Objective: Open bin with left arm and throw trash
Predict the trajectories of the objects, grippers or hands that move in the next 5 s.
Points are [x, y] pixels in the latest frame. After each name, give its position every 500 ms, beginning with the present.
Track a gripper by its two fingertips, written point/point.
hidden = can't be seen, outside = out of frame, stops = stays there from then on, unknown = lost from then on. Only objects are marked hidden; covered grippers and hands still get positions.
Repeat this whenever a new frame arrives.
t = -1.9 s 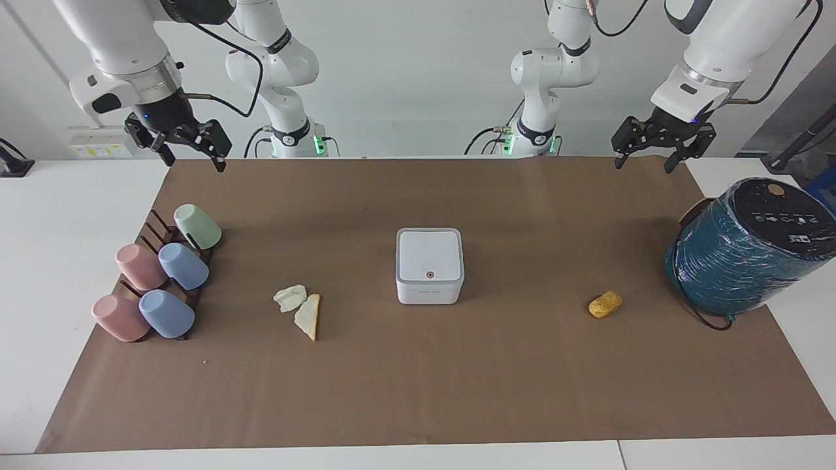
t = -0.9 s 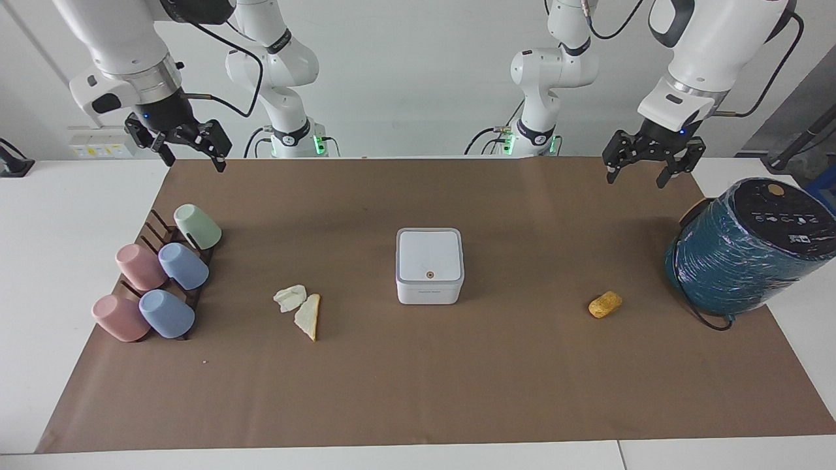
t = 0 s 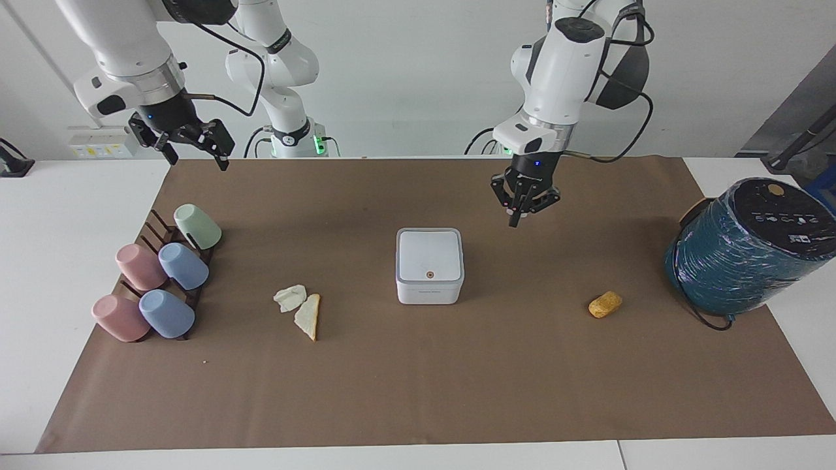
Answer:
crumpled white tissue: [290, 298] [290, 298] [290, 298] [290, 298] [290, 298] [290, 298] [290, 298] [288, 299] [285, 296] [302, 279] [383, 269]
robot's left gripper: [515, 224]/[516, 224] [453, 242]/[454, 242] [424, 270]/[425, 270] [424, 275]/[424, 275] [425, 273]/[425, 273] [445, 236]/[445, 236] [481, 210]/[482, 210] [529, 228]/[533, 228] [559, 254]/[592, 257] [591, 281]/[633, 285] [593, 294]/[633, 301]
robot's right gripper: [176, 162]/[223, 167] [176, 157]/[223, 162] [178, 155]/[225, 160] [183, 157]/[230, 161] [193, 187]/[239, 191] [235, 237]/[272, 248] [261, 278]/[292, 293] [279, 287]/[302, 298] [288, 294]/[289, 294] [300, 270]/[301, 270] [386, 261]/[386, 262]

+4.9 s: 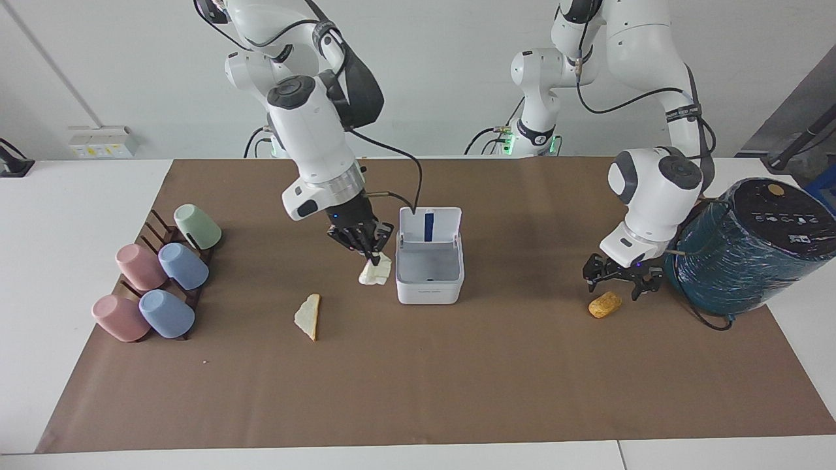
crumpled white tissue: [375, 270] [432, 259] [433, 262] stops
triangular bread slice: [308, 316] [308, 316] [308, 316] [308, 316] [308, 316] [308, 316] [308, 316] [308, 317] [305, 318] [298, 314] [308, 294]
golden fried nugget: [605, 304] [605, 304] [602, 305] [602, 307] [590, 287] [534, 270] [469, 263] [443, 262] [444, 273] stops
robot's left gripper: [594, 292]/[634, 299] [587, 296]/[625, 305] [593, 299]/[621, 306] [601, 301]/[617, 305] [599, 276]/[617, 281] [533, 262]/[549, 271] [470, 255]/[484, 264] [444, 250]/[459, 264] [431, 237]/[459, 262] [488, 241]/[525, 262] [555, 217]/[599, 227]
robot's right gripper: [374, 262]/[375, 262] [431, 251]/[432, 251] [427, 252]/[436, 253] [410, 249]/[447, 252] [341, 267]/[382, 270] [291, 301]/[332, 296] [290, 304]/[326, 309] [295, 308]/[323, 314] [307, 311]/[316, 313] [300, 304]/[305, 305] [307, 279]/[312, 281]

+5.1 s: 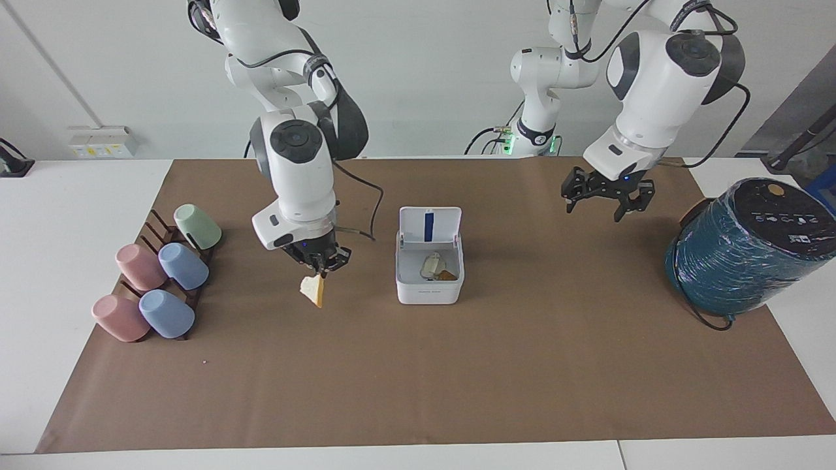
triangular bread slice: [313, 287] [404, 261] [431, 260] [430, 257] [429, 272] stops
robot's left gripper: [575, 209]/[620, 216] [605, 177]/[650, 179] [604, 168]/[649, 169] [606, 166]/[651, 166] [604, 167]/[649, 167] [603, 167]/[648, 168] [605, 167]/[650, 168] [607, 168]/[652, 168] [611, 169]/[656, 169] stops
robot's right gripper: [321, 272]/[327, 274] [404, 249]/[409, 249] [429, 249]/[434, 248] [421, 250]/[438, 249] [408, 247]/[448, 246] [326, 263]/[370, 266] [233, 237]/[281, 245] [156, 190]/[206, 198] [142, 162]/[189, 168] [156, 161]/[204, 165] [158, 162]/[207, 165]

